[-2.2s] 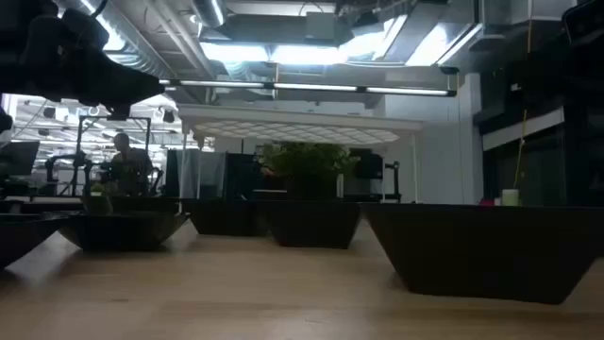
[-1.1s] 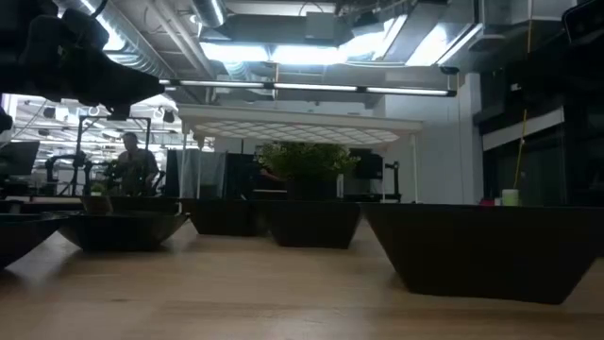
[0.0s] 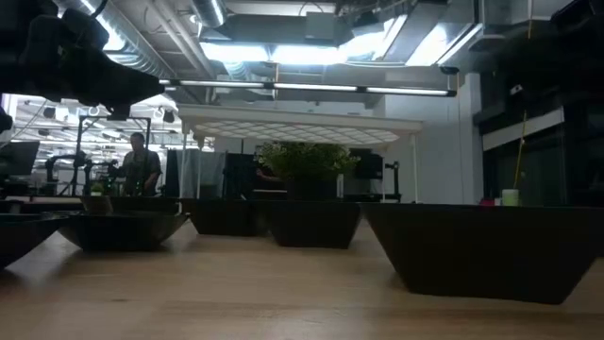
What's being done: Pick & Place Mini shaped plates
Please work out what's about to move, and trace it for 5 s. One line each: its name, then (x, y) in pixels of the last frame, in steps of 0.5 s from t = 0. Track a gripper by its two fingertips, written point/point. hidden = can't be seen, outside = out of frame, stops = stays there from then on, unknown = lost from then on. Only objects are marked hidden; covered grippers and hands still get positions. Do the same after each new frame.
small dark round plate: hidden hidden hidden hidden hidden hidden hidden hidden hidden (471, 187) (452, 139)
robot's right gripper: (516, 51)/(499, 62) (477, 47)/(467, 53) (458, 82)/(450, 81) (455, 118)/(448, 118) (466, 191)/(461, 185) (461, 218)/(454, 206) (464, 237)/(456, 222) (461, 233)/(456, 224) (467, 226)/(467, 226) (467, 186)/(467, 185) (448, 141)/(449, 141)

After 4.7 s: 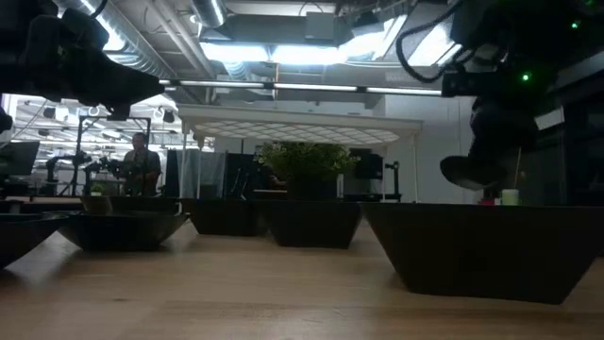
small dark round plate: (474, 173) (438, 117) (384, 80) (379, 96) (373, 112) (373, 118) stops
robot's right gripper: (465, 170)/(465, 170) (429, 112)/(430, 112) (385, 79)/(385, 78) (378, 106)/(377, 106) (373, 113)/(373, 109) (371, 113)/(372, 106) (379, 95)/(378, 92) (446, 96)/(440, 96) (467, 116)/(466, 107) (469, 127)/(480, 125) (458, 136)/(469, 138)

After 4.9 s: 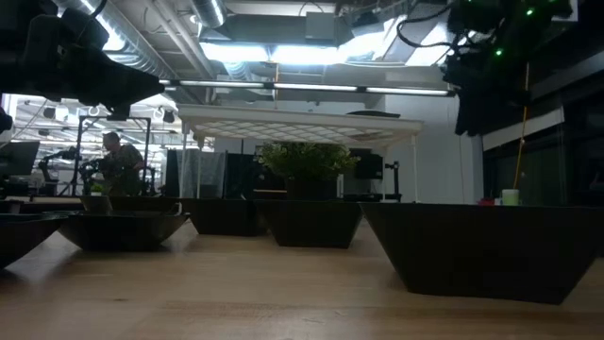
small dark shallow plate: hidden hidden hidden hidden hidden hidden (428, 186) (417, 145) (406, 104) (395, 71) (383, 50)
robot's right gripper: (460, 135)/(471, 136) (441, 149)/(453, 153) (433, 188)/(444, 191) (430, 208)/(441, 211) (432, 218)/(437, 218) (436, 215)/(436, 215) (444, 180)/(445, 180) (443, 136)/(443, 136) (426, 97)/(427, 97) (400, 68)/(400, 68) (394, 55)/(394, 56)

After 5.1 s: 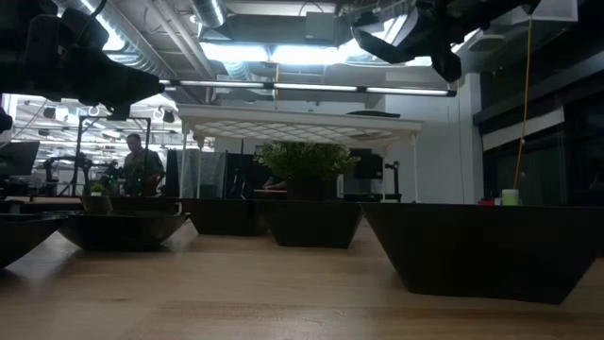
small dark shallow plate: (381, 45) (381, 33) (377, 36) (370, 89) (371, 99) (371, 110) (372, 116) stops
robot's right gripper: (394, 54)/(394, 55) (391, 44)/(391, 44) (383, 58)/(383, 58) (383, 96)/(383, 96) (381, 109)/(382, 111) (383, 93)/(384, 95) (402, 56)/(402, 59) (433, 31)/(432, 35) (459, 10)/(456, 16) (504, 86)/(503, 87) (542, 105)/(537, 109)

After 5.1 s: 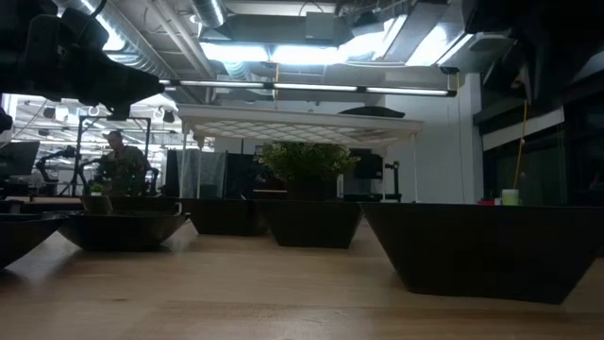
small dark shaped plate: hidden hidden hidden hidden hidden hidden hidden hidden hidden (513, 175) (459, 126)
robot's right gripper: (541, 104)/(536, 109) (541, 105)/(537, 108) (540, 105)/(536, 108) (553, 149)/(540, 158) (540, 201)/(540, 199) (530, 222)/(532, 216) (528, 229)/(530, 224) (529, 227)/(529, 226) (525, 202)/(525, 202) (481, 148)/(481, 148) (445, 118)/(445, 118)

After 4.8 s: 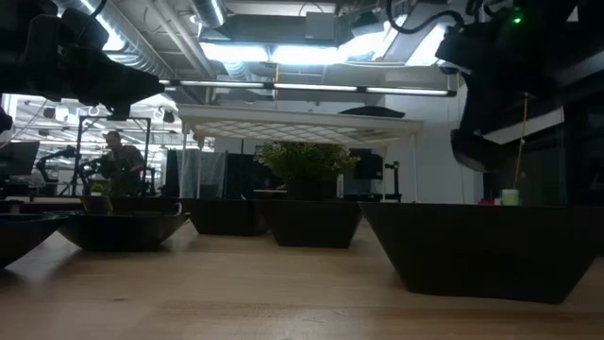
small dark shaped plate: (483, 151) (422, 88) (396, 75) (380, 74) (371, 78) (373, 88) (371, 114) stops
robot's right gripper: (461, 134)/(461, 134) (413, 72)/(413, 72) (374, 36)/(374, 36) (365, 37)/(365, 37) (382, 64)/(382, 64) (386, 76)/(385, 76) (385, 78)/(382, 78) (384, 10)/(378, 23) outside/(415, 2) (596, 27)/(572, 55) outside/(601, 129)

